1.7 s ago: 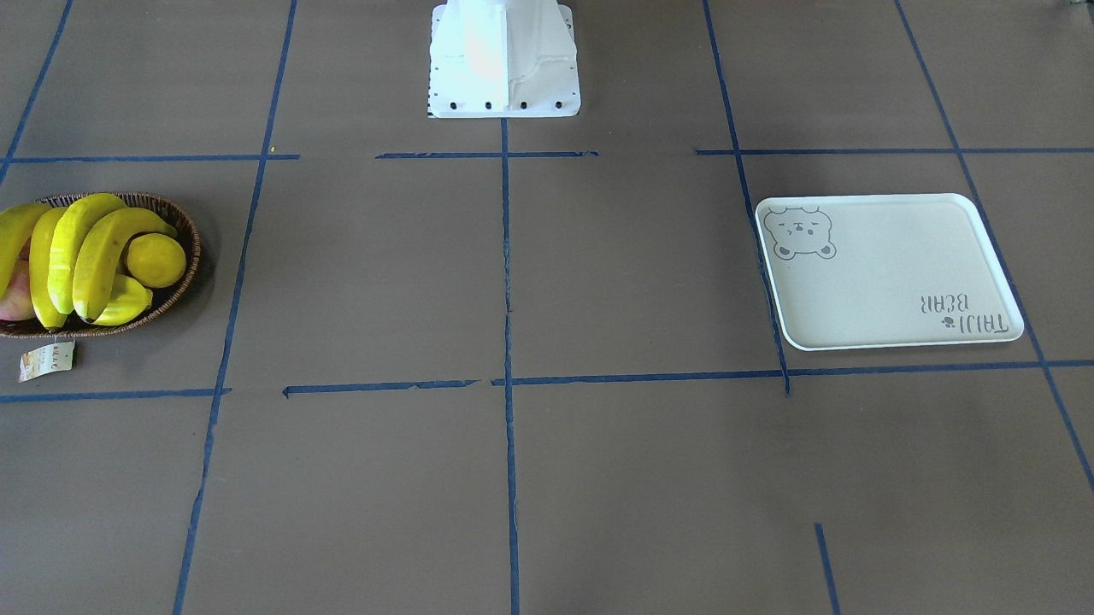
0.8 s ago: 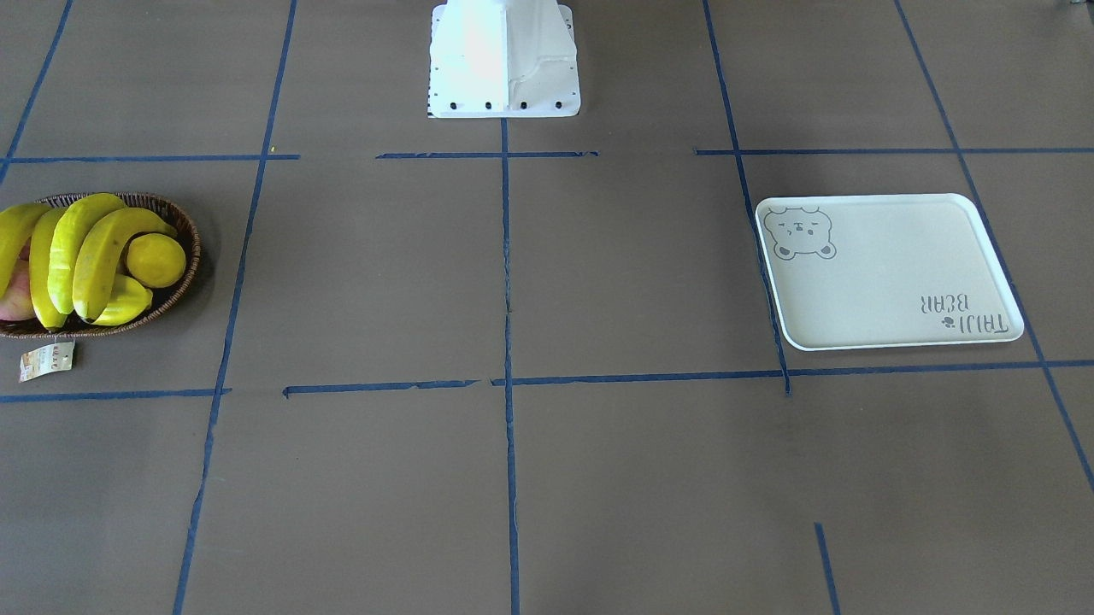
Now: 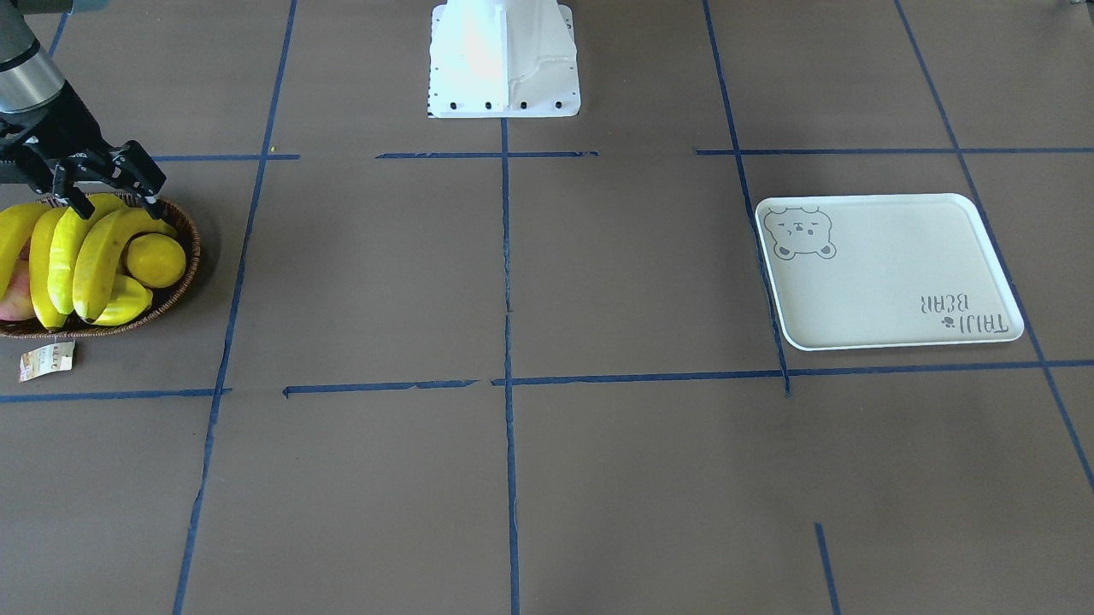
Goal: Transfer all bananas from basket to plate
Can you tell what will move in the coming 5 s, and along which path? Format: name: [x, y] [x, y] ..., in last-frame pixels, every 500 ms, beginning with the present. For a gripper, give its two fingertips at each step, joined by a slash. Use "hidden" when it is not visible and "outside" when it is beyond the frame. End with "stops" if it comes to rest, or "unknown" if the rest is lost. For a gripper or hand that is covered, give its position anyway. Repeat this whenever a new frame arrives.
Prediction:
yellow banana: [104, 256] [105, 257] [106, 258] [108, 260] [129, 240] [177, 257] [246, 306] [332, 318] [430, 303] [527, 289] [575, 281]
robot's left gripper: outside outside outside outside outside outside outside/[1044, 279] [913, 332]/[843, 315] [779, 342]/[722, 330] [619, 317]/[566, 300] [591, 307]/[539, 291]
robot's right gripper: [158, 217]/[93, 216] [153, 227]/[91, 225] [151, 234]/[96, 231] [148, 237]/[111, 235] [160, 216]/[134, 217] [207, 221]/[181, 226] [291, 284]/[265, 291] [385, 325]/[359, 334] [498, 303]/[475, 313] [577, 254]/[555, 265] [597, 234]/[574, 247]

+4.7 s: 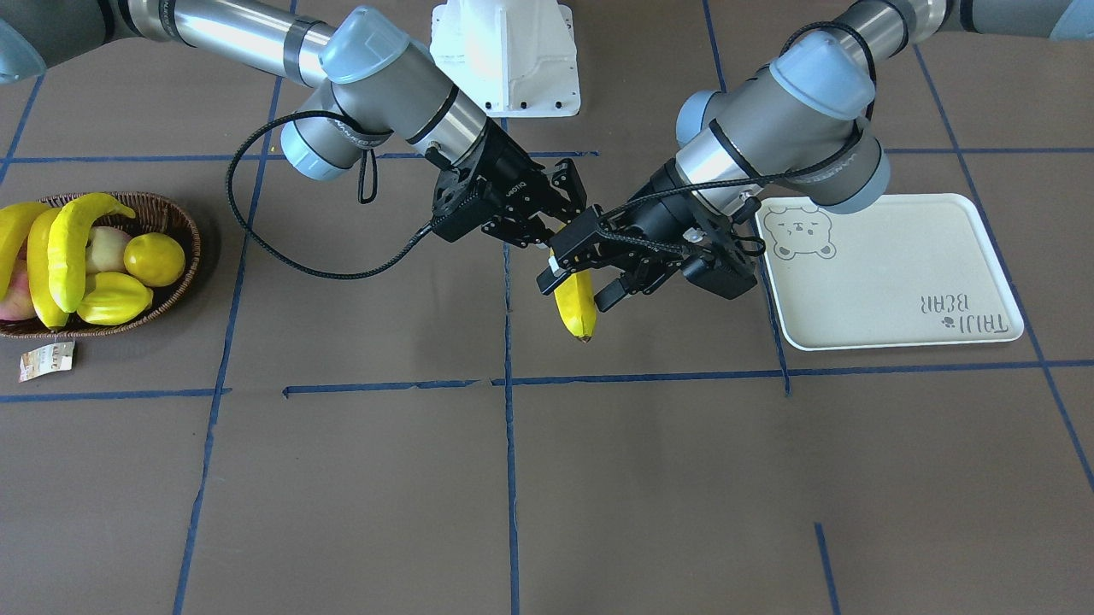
yellow banana: [574, 282] [576, 279] [578, 277] [579, 275] [576, 275] [573, 275] [622, 285] [693, 300] [765, 315] [859, 295] [936, 277]
robot's left gripper: [595, 308]/[542, 291] [595, 308]/[543, 293] [591, 305]/[541, 291] [583, 303]/[539, 291] [582, 303]/[546, 294] [575, 303]/[552, 297] [575, 304]/[557, 299] [613, 320]/[596, 317] [763, 348]/[749, 353] [904, 324]/[892, 330] [974, 279]/[961, 284]
robot's right gripper: [592, 241]/[569, 253] [594, 235]/[571, 248] [596, 233]/[573, 247] [597, 233]/[574, 246] [594, 235]/[571, 248] [592, 236]/[570, 249] [596, 237]/[560, 257] [582, 235]/[527, 264] [517, 293]/[457, 305] [418, 336]/[352, 341] [337, 355]/[269, 361]

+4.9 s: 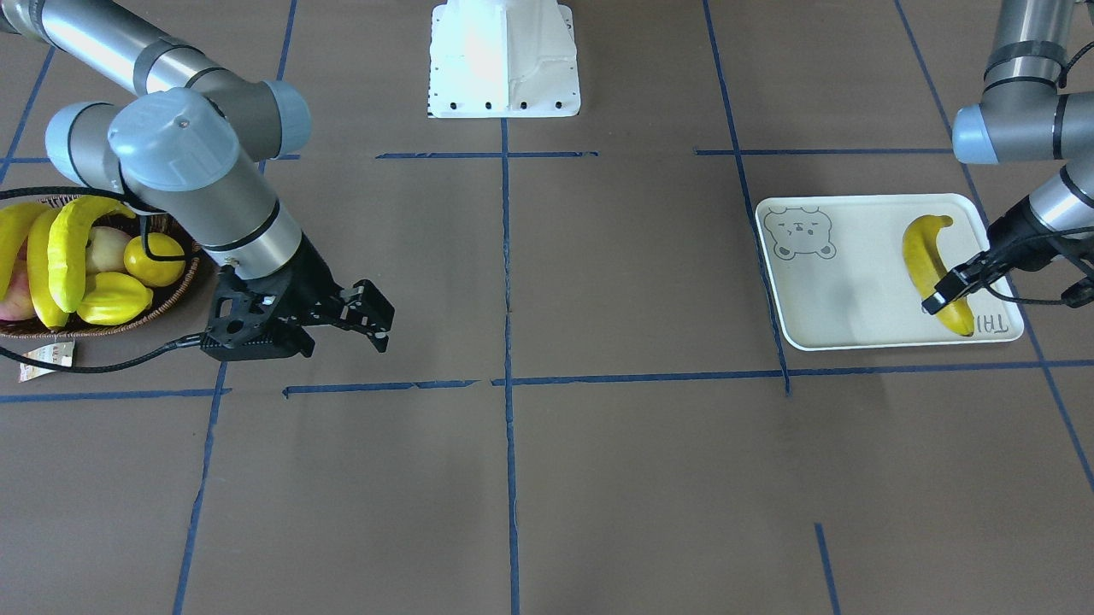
yellow banana: [933, 277] [943, 277] [952, 278] [962, 278] stops
robot's left gripper: [963, 285]/[950, 290] [992, 281]/[978, 287] [987, 288]/[963, 297] [985, 292]/[941, 298] [972, 327]/[926, 330] [967, 332]/[920, 334] [962, 328]/[916, 330] stops
robot's right gripper: [349, 353]/[280, 359] [330, 356]/[261, 363] [324, 357]/[255, 364] [276, 316]/[209, 323] [164, 225]/[96, 233] [103, 191]/[37, 201] [110, 210]/[49, 216] [131, 218]/[76, 222] [131, 220]/[83, 223] [125, 224]/[98, 226] [119, 207]/[94, 211]

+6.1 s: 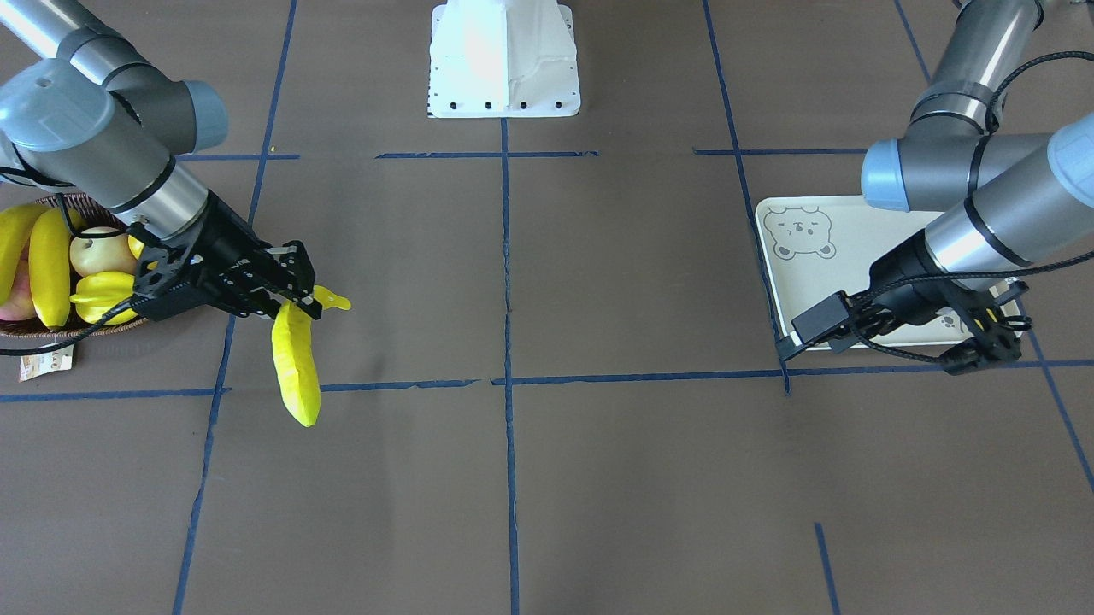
bright yellow banana: [297, 354] [413, 341] [471, 330] [492, 320] [512, 309] [518, 304] [520, 301] [551, 302] [637, 311] [723, 321] [829, 293]
robot's left gripper: [830, 349]/[783, 355] [731, 349]/[681, 359] [605, 338]/[550, 349] [561, 320]/[505, 330] [546, 309]/[489, 317] [532, 313]/[483, 319] [519, 317]/[488, 320] [524, 325]/[504, 327] [578, 341]/[559, 345] [711, 353]/[698, 361] [837, 325]/[827, 335]
robot's right gripper: [319, 315]/[295, 324] [441, 308]/[417, 317] [512, 281]/[488, 290] [531, 266]/[508, 277] [534, 264]/[511, 274] [537, 259]/[515, 270] [539, 257]/[516, 268] [543, 250]/[502, 271] [510, 252]/[453, 278] [422, 293]/[366, 309] [378, 321]/[317, 330]

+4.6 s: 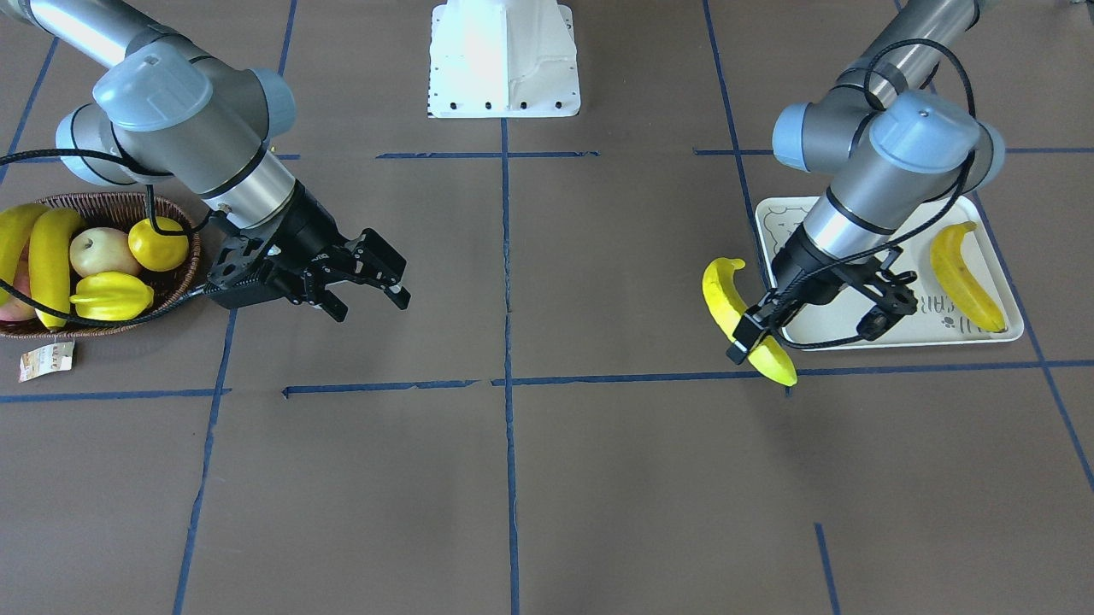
bright yellow banana: [740, 323] [852, 285] [900, 267] [918, 276] stops
robot's left gripper: [740, 352]/[727, 360] [857, 314]/[847, 324] [911, 288]/[899, 297] [946, 290]/[924, 305] [1003, 287]/[961, 306] [979, 308]/[926, 319] [935, 320]/[878, 329] [919, 320]/[862, 328] stops
robot's right gripper: [407, 303]/[349, 316] [376, 322]/[314, 331] [375, 323]/[312, 331] [377, 320]/[315, 329] [364, 323]/[301, 330] [260, 265]/[186, 275] [96, 210]/[11, 221] [20, 212]/outside [6, 220]/outside [15, 228]/outside [25, 230]/outside

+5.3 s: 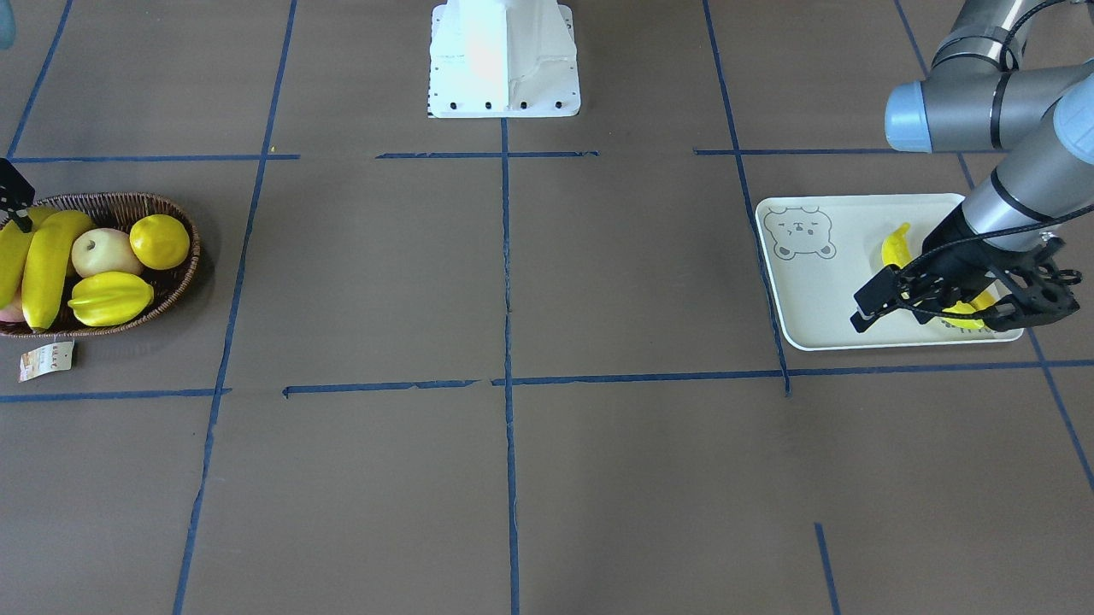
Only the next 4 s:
yellow banana: [12, 249] [13, 251] [14, 252] [15, 251] [12, 242] [9, 249] [31, 270] [88, 312] [145, 354]
robot's left gripper: [914, 320]/[857, 327] [906, 319]/[849, 326] [903, 319]/[846, 325] [898, 318]/[841, 324] [895, 317]/[838, 324] [892, 317]/[836, 324] [881, 316]/[825, 323] [856, 320]/[799, 325] [842, 324]/[783, 328]
robot's right gripper: [27, 229]/outside [33, 232]/outside [39, 235]/outside [48, 238]/outside [46, 241]/outside [35, 246]/[11, 249] [28, 233]/[2, 236] [91, 280]/[63, 284] [158, 340]/[130, 345]

